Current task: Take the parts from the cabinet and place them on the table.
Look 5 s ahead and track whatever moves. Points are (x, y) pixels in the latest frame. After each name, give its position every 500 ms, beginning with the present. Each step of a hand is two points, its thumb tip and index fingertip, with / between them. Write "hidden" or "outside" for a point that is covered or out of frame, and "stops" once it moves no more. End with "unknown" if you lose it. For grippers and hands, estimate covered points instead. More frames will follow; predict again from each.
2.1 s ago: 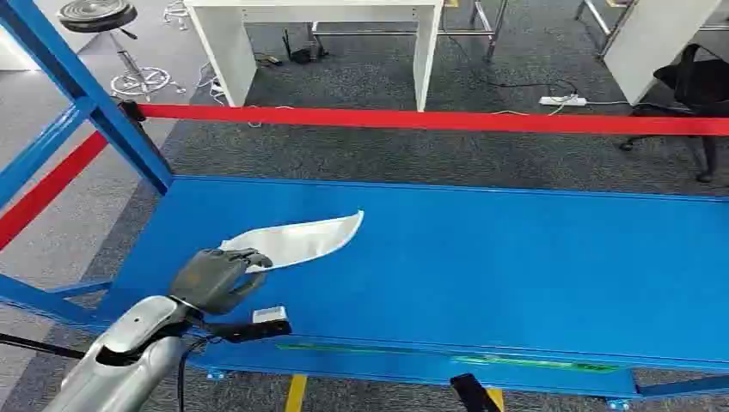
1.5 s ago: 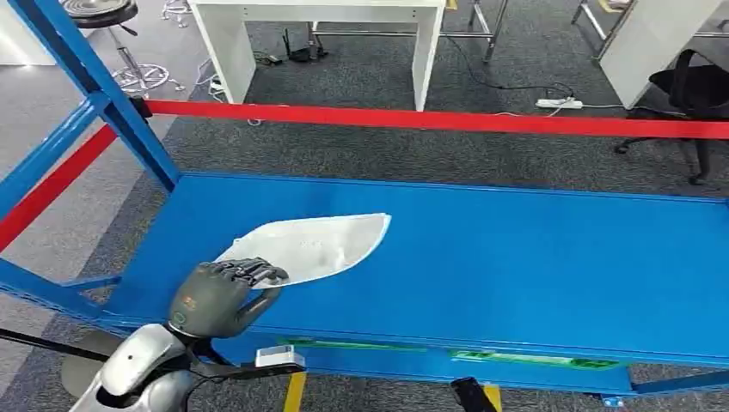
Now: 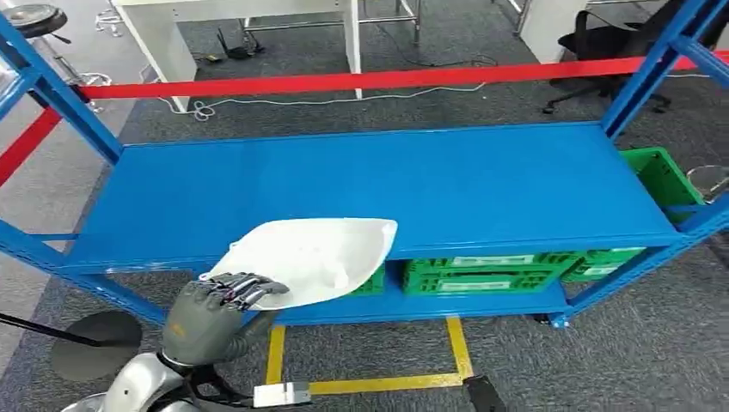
white curved plastic part: (305, 262) (320, 258) (336, 253) (346, 248) (339, 242) (333, 232) (338, 233) (344, 234) (347, 234) stops
left robot hand: (279, 304)/(288, 289) (294, 301)/(302, 289) (309, 297)/(316, 288) (317, 294)/(321, 286) (311, 288)/(304, 277) (308, 279)/(298, 264) (311, 278)/(304, 264) (315, 278)/(309, 264) (317, 278)/(311, 264) stops

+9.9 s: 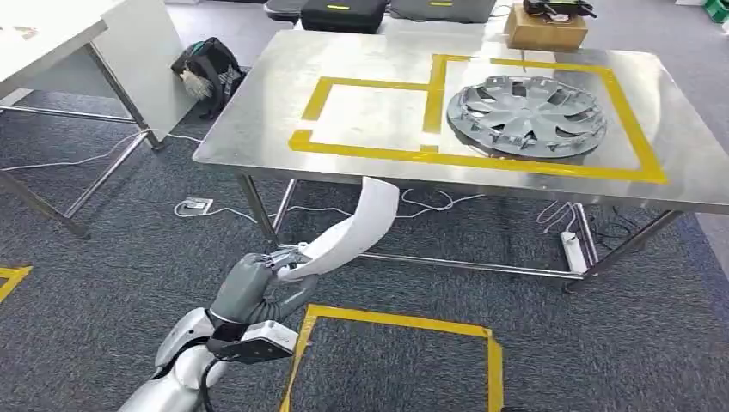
white curved plastic part: (351, 231) (352, 228) (354, 216) (344, 201) (322, 188) (319, 182) (308, 196) (305, 198) (306, 198) (295, 197) (279, 185)
left robot hand: (316, 275)/(310, 258) (317, 271)/(311, 252) (320, 258)/(314, 240) (317, 240)/(314, 225) (306, 225)/(309, 211) (304, 209)/(313, 195) (305, 219)/(308, 187) (321, 236)/(319, 182) (337, 232)/(323, 180) (312, 252)/(290, 196) (262, 275)/(236, 215)

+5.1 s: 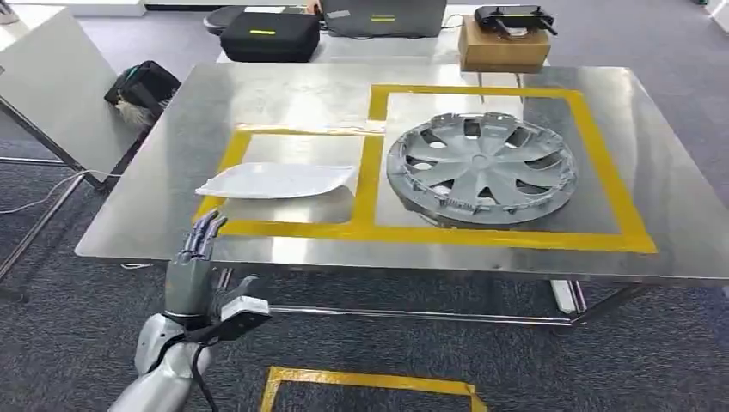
white curved plastic part: (277, 181) (312, 158) (364, 134) (452, 133) (540, 131) (626, 135) (709, 148) hidden hidden hidden hidden
left robot hand: (253, 278)/(226, 219) (157, 282)/(133, 237) (114, 336)/(91, 304) outside outside outside outside outside outside outside outside

